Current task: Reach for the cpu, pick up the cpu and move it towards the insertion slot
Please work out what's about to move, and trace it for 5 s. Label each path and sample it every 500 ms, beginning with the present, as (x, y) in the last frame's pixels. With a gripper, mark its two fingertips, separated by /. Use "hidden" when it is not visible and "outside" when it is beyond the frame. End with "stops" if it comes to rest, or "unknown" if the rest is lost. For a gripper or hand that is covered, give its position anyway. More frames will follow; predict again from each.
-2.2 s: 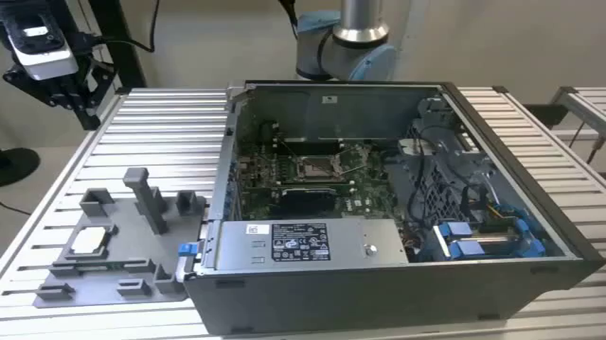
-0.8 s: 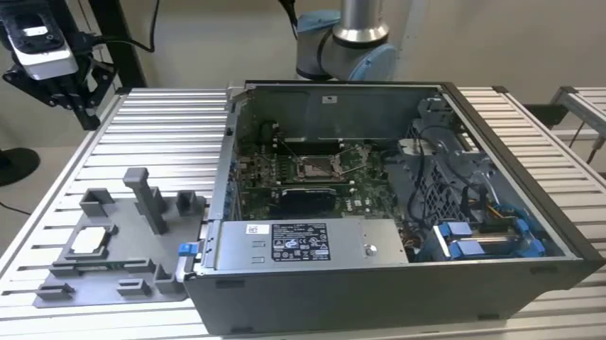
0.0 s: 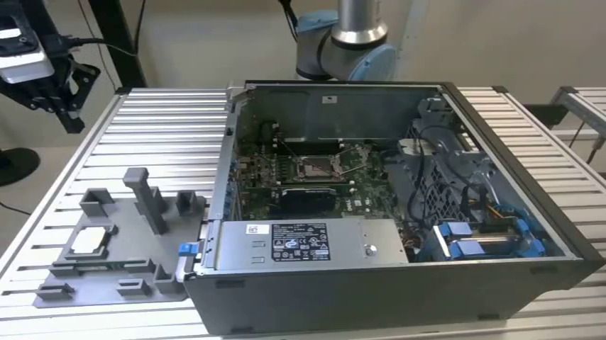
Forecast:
gripper: (76, 128)/(76, 128) (67, 134)/(67, 134) (58, 144)/(58, 144) (51, 151)/(51, 151) (48, 152)/(48, 152) (64, 148)/(27, 149) (78, 144)/(7, 146) stops

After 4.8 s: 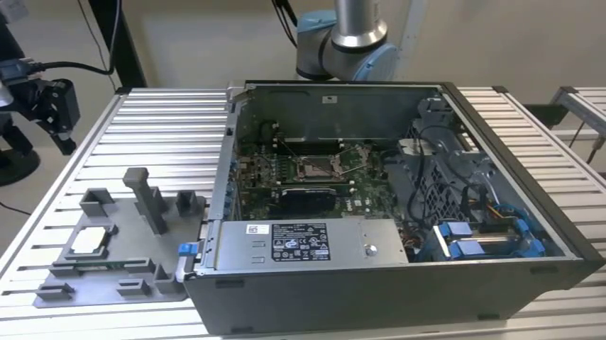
gripper: (78, 144)/(7, 146) (79, 147)/(9, 149) (81, 150)/(11, 151) (82, 152)/(13, 154) (83, 154)/(15, 156) (84, 156)/(16, 158) (85, 158)/(18, 160) (86, 160)/(19, 161) (87, 161)/(20, 163) stops

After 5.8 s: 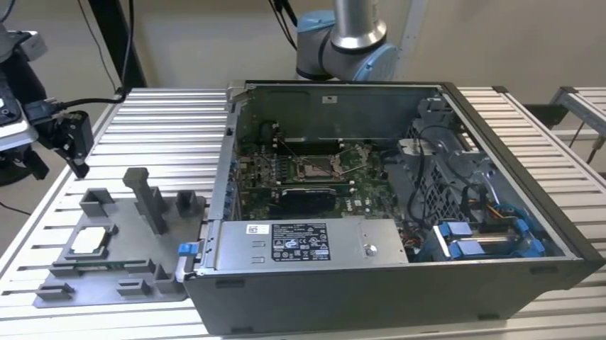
gripper: (90, 168)/(25, 170) (91, 172)/(26, 174) (92, 177)/(28, 179) (94, 182)/(29, 184) (95, 187)/(32, 190) (97, 192)/(35, 194) (99, 197)/(37, 199) (101, 202)/(39, 204) (102, 206)/(42, 209) (104, 210)/(44, 213) (106, 214)/(47, 217)

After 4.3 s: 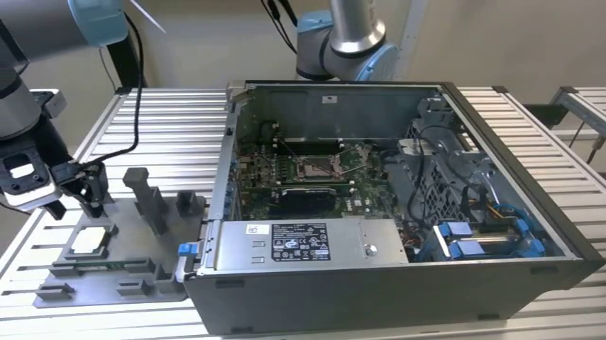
gripper: (104, 209)/(43, 211) (106, 213)/(46, 215) (107, 216)/(48, 219) (108, 220)/(49, 223) (109, 223)/(52, 226) (110, 227)/(53, 230) (110, 230)/(53, 233) stops

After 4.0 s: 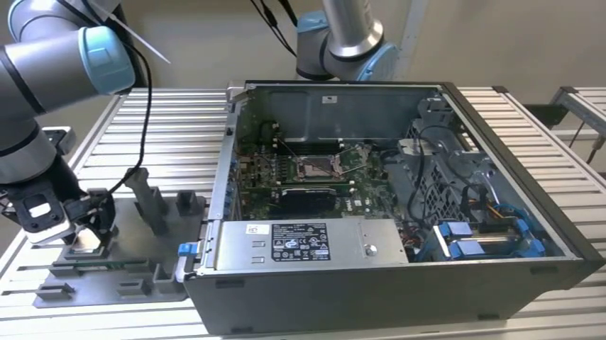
silver square CPU: (89, 240) (89, 240) (89, 240) (89, 240) (87, 238) (81, 232) (76, 227) (71, 222) (66, 217) (63, 213) (61, 210)
gripper: (110, 234)/(53, 237) (110, 235)/(54, 237) (110, 235)/(54, 238) (86, 241)/(86, 241) (86, 240)/(86, 240) (81, 234)/(81, 234) (76, 228)/(76, 228) (72, 222)/(72, 222) (68, 217)/(68, 217) (65, 213)/(65, 213) (63, 210)/(63, 210)

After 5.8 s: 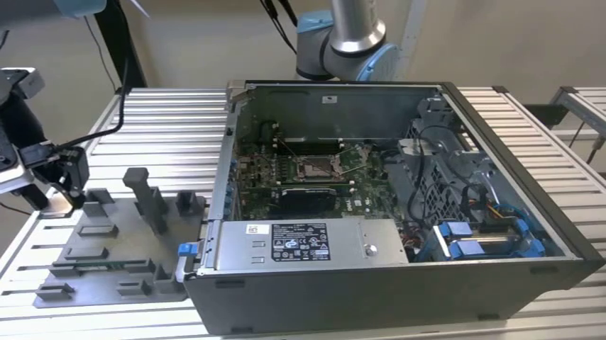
silver square CPU: (57, 205) (54, 202) (51, 199) (49, 195) (45, 191) (42, 187) (38, 183) (35, 178) (32, 175) (29, 172) (26, 169)
gripper: (60, 205)/(60, 205) (57, 202)/(57, 202) (54, 198)/(54, 198) (52, 195)/(52, 195) (49, 191)/(49, 191) (46, 188)/(46, 188) (43, 184)/(43, 184) (40, 179)/(40, 179) (37, 175)/(37, 175) (35, 172)/(35, 172) (33, 169)/(33, 169)

